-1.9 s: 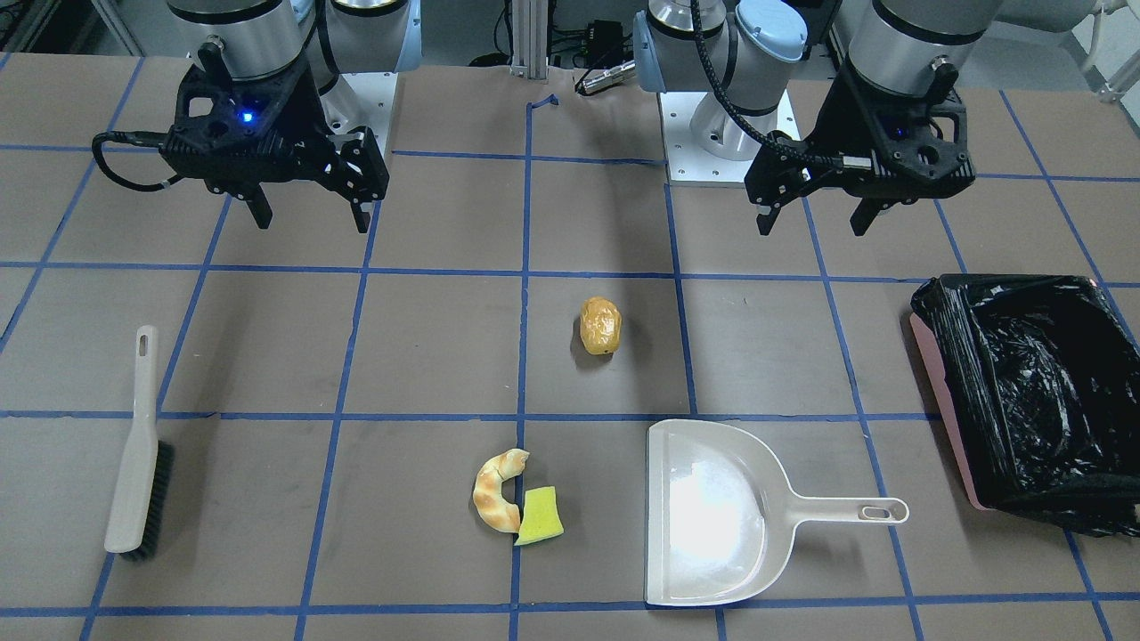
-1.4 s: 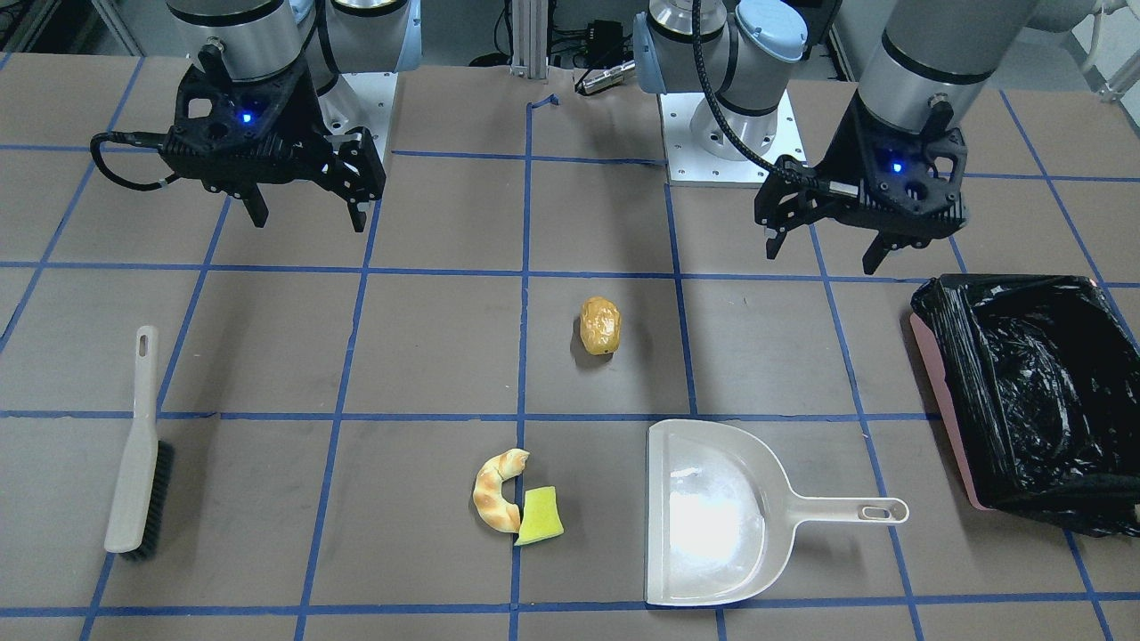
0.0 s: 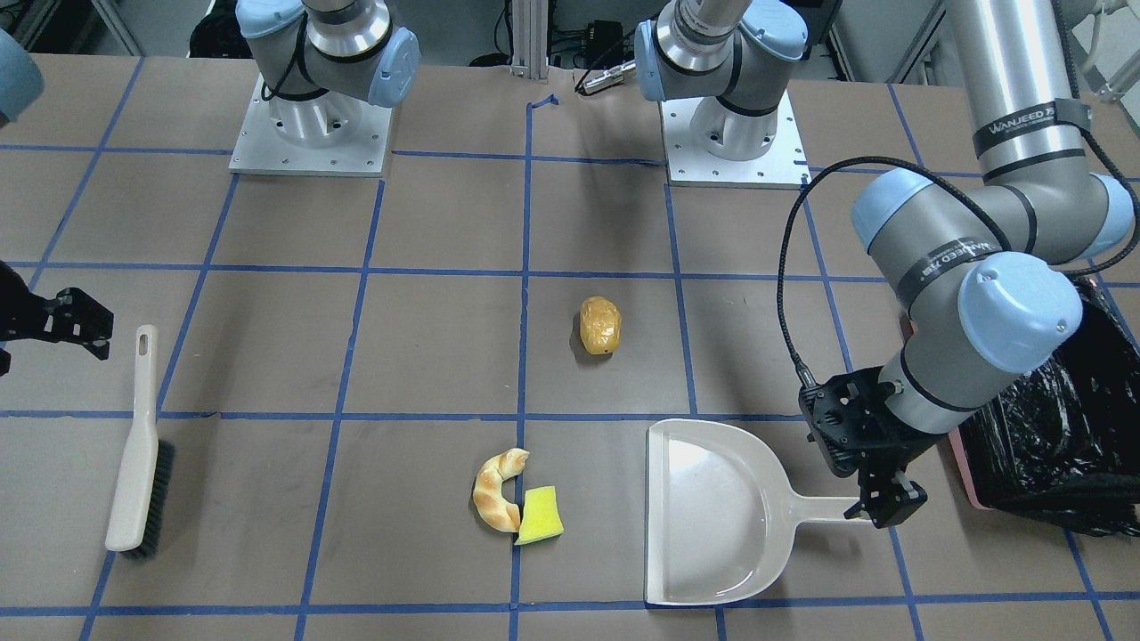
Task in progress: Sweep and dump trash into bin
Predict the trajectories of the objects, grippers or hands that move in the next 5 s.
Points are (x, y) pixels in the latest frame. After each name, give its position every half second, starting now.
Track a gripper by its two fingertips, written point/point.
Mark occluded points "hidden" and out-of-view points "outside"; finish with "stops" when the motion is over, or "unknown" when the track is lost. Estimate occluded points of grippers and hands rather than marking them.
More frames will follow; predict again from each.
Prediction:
white hand brush: (139, 452) (139, 452) (139, 452) (141, 451) (144, 450) (172, 454) (272, 475) (371, 495) (442, 506) (504, 507) (556, 508)
curved croissant: (497, 490) (497, 490) (497, 490) (497, 490) (497, 490) (497, 490) (497, 490) (497, 490) (507, 490) (557, 491) (596, 491)
yellow sponge piece: (538, 516) (538, 516) (538, 516) (538, 516) (538, 516) (538, 516) (538, 516) (538, 516) (548, 514) (598, 503) (640, 494)
robot's left gripper: (845, 513)/(811, 443) (827, 524)/(804, 456) (821, 523)/(801, 456) (809, 535)/(791, 469) (796, 536)/(780, 478) (779, 518)/(774, 498) (776, 511)/(774, 504) (772, 509)/(770, 502) stops
robot's right gripper: (106, 354)/(15, 366) (157, 377)/(81, 388) (174, 380)/(109, 389) (161, 383)/(134, 387) (154, 379)/(134, 382) (205, 382)/(184, 382) (311, 388)/(291, 388) (396, 409)/(376, 409) (458, 421)/(439, 421) (514, 423)/(496, 422) (592, 432)/(574, 429)

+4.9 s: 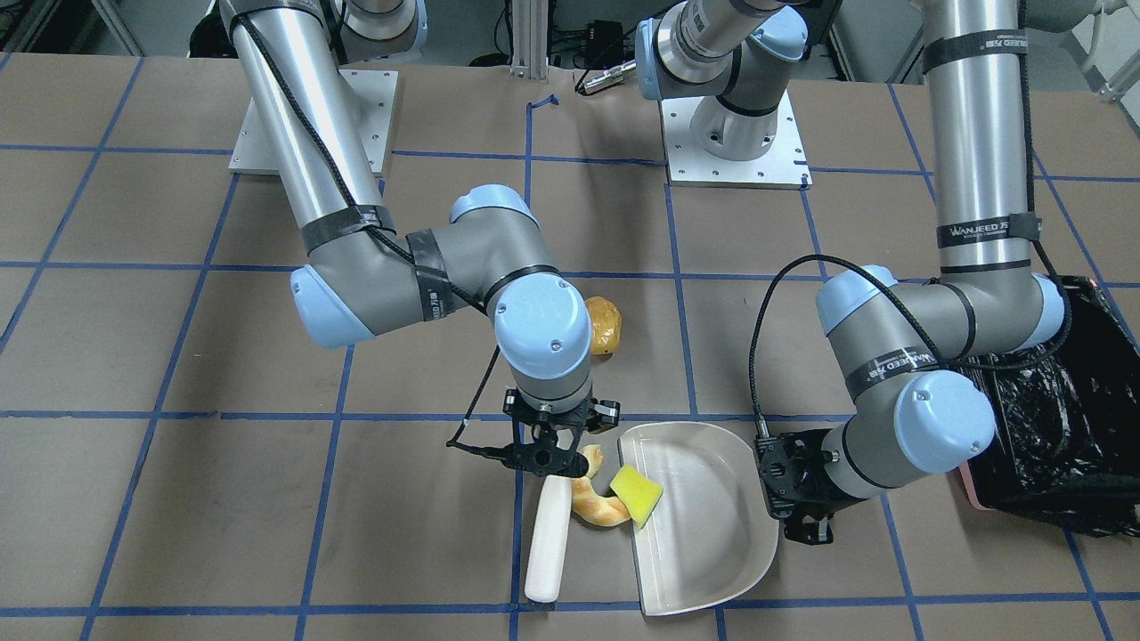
white hand brush: (550, 507) (572, 509) (593, 510) (587, 491) (551, 451) (578, 438) (622, 449) (619, 453) (568, 447) (522, 410) (505, 354)
white dustpan: (723, 515) (723, 515) (723, 515) (722, 512) (720, 507) (720, 506) (720, 506) (720, 504) (724, 496) (729, 441) (729, 372)
curved croissant: (595, 491) (598, 489) (601, 487) (601, 484) (599, 481) (608, 483) (662, 494) (692, 499) (696, 491) (702, 438) (702, 372)
yellow sponge piece: (636, 495) (652, 493) (669, 491) (676, 488) (674, 483) (673, 483) (705, 490) (725, 493) (730, 486) (735, 436) (734, 372)
robot's left gripper: (766, 507)/(765, 500) (766, 507)/(764, 500) (766, 507)/(764, 500) (766, 506)/(764, 499) (762, 500)/(761, 493) (763, 500)/(761, 493) (764, 499)/(762, 492) (764, 499)/(763, 493) (770, 494)/(768, 487) (786, 444)/(785, 438) (770, 379)/(770, 373)
robot's right gripper: (572, 430)/(553, 428) (659, 436)/(640, 432) (666, 427)/(647, 423) (600, 410)/(581, 405) (575, 376)/(557, 371) (607, 366)/(590, 362) (665, 383)/(647, 377) (688, 381)/(671, 373) (611, 368)/(592, 361) (536, 331)/(517, 326) (530, 286)/(512, 283)

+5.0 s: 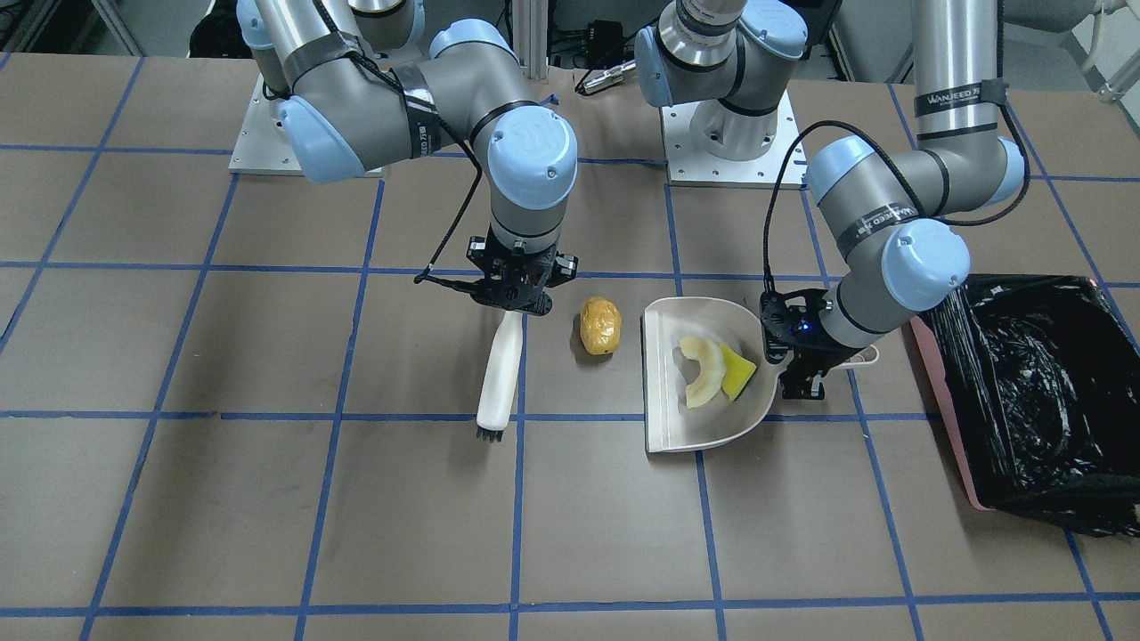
white hand brush: (504, 353) (537, 334) (573, 324) (613, 328) (654, 332) (581, 348) (484, 367) (387, 385) (242, 416) (168, 437) (142, 449)
white dustpan: (729, 370) (724, 361) (722, 355) (722, 355) (723, 356) (740, 359) (760, 364) (781, 368) (896, 355) (995, 333) (1069, 307)
curved croissant: (702, 370) (696, 361) (695, 355) (701, 357) (708, 359) (727, 363) (749, 366) (771, 370) (885, 357) hidden hidden
yellow sponge piece: (734, 370) (730, 362) (728, 359) (733, 366) (738, 374) (759, 379) (784, 382) (808, 386) (926, 368) hidden hidden
golden potato-shaped lump: (600, 326) (600, 326) (611, 324) (642, 317) (673, 311) (694, 312) (713, 315) (731, 318) (836, 302) (939, 289) (1025, 281)
robot's left gripper: (770, 378)/(769, 372) (761, 362)/(760, 356) (762, 362)/(761, 356) (763, 363)/(763, 357) (765, 364)/(764, 358) (770, 368)/(769, 362) (784, 372)/(782, 366) (808, 371)/(806, 365) (915, 350)/(911, 343) (1060, 302)/(1055, 296) outside
robot's right gripper: (530, 285)/(513, 282) (558, 267)/(542, 264) (598, 269)/(583, 266) (682, 276)/(666, 271) (698, 281)/(682, 276) (673, 275)/(656, 269) (598, 276)/(580, 270) (458, 300)/(437, 296) (277, 337)/(256, 333) (180, 367)/(159, 365) (159, 383)/(138, 382)

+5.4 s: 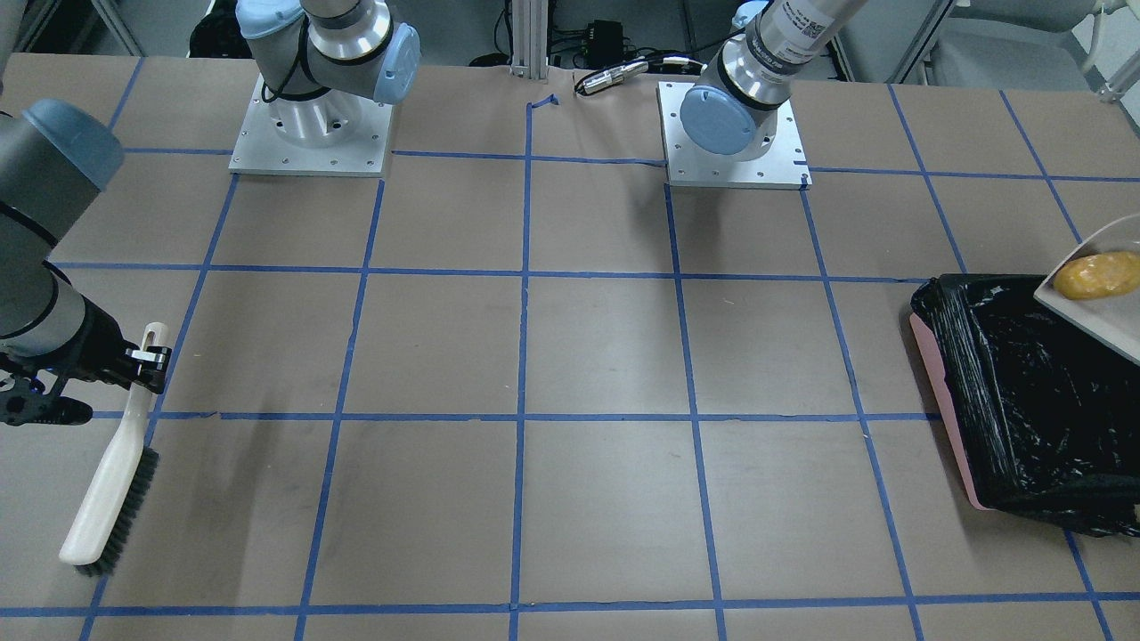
white dustpan: (1133, 285) (1127, 289) (1121, 297) (1116, 311) (1111, 324) (1109, 331) (1112, 316) (1115, 302) (1121, 287) (1130, 275) (1131, 266)
yellow sponge piece: hidden hidden (1122, 324) (1115, 340) (1109, 357) (1107, 364) (1117, 344) (1127, 325) (1136, 305) (1138, 288) (1138, 273)
golden potato-shaped lump: (1099, 274) (1041, 363) (1003, 422) stops
robot's right gripper: (161, 387)/(141, 386) (158, 391)/(138, 390) (161, 402)/(142, 401) (166, 405)/(147, 404) (170, 405)/(150, 405) (179, 405)/(138, 404) (168, 403)/(109, 399) (138, 325)/(58, 313) (213, 285)/(127, 275) (259, 276)/(173, 271) (313, 266)/(226, 267)

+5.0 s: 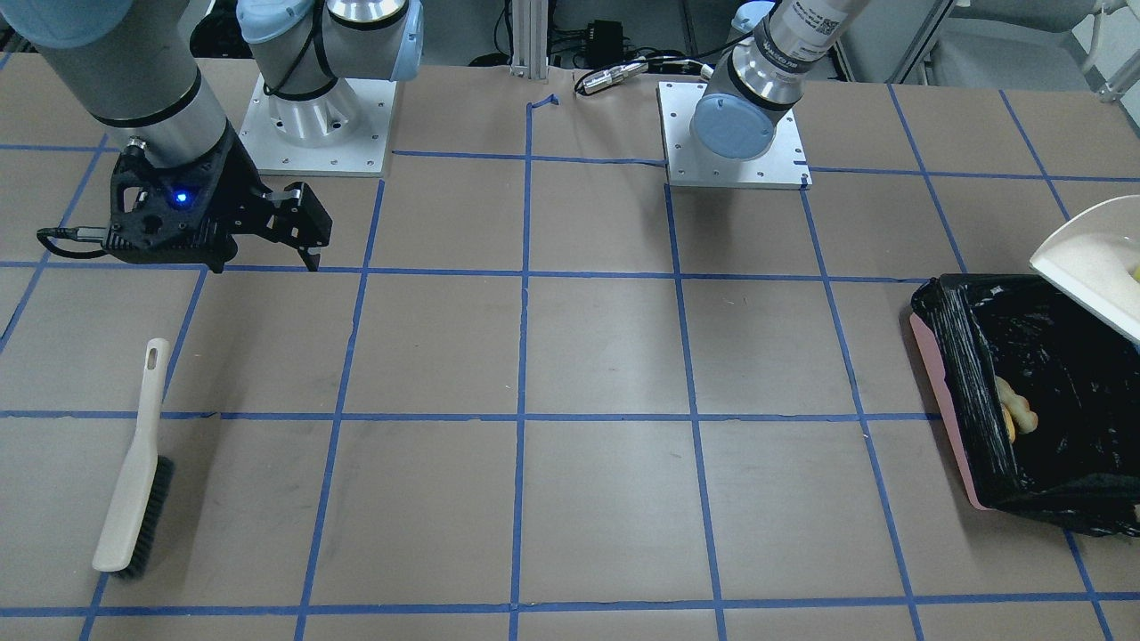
white dustpan: (1131, 265) (1132, 265) (1134, 264) (1124, 275) (1072, 329) (1020, 382) (927, 436) (806, 478) (746, 494) (736, 497) (734, 499)
yellow sponge piece: (1138, 272) (1105, 309) (1072, 347) (1046, 376) hidden hidden hidden hidden hidden (1054, 408) (1054, 408)
robot's left gripper: outside outside outside outside outside outside (1025, 448)/(1021, 440) (889, 503)/(887, 495) (827, 508)/(826, 501) (818, 506)/(817, 498) (838, 519)/(817, 467)
robot's right gripper: (313, 266)/(226, 267) (312, 255)/(225, 255) (312, 247)/(225, 248) (313, 247)/(226, 248) (312, 248)/(224, 249) (311, 248)/(224, 248) (311, 247)/(223, 247) (309, 229)/(220, 230) (312, 219)/(224, 219) (315, 214)/(227, 215) (318, 212)/(230, 213)

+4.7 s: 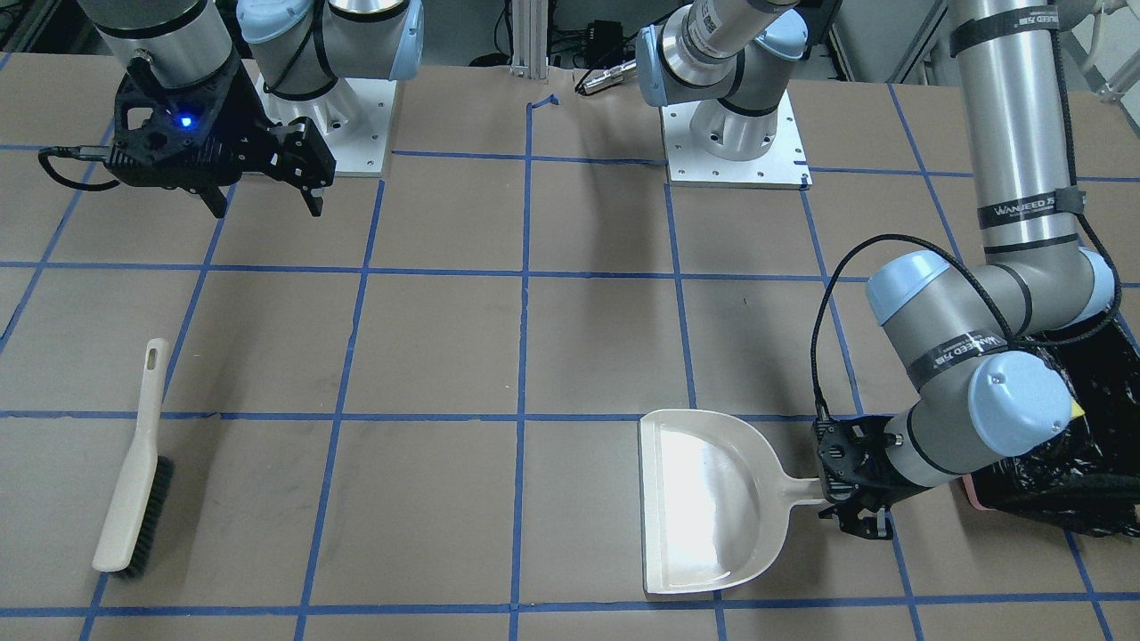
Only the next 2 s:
robot's left gripper: (820, 511)/(815, 487) (858, 508)/(820, 439) (863, 416)/(800, 357) (825, 320)/(742, 292) (814, 260)/(728, 254)

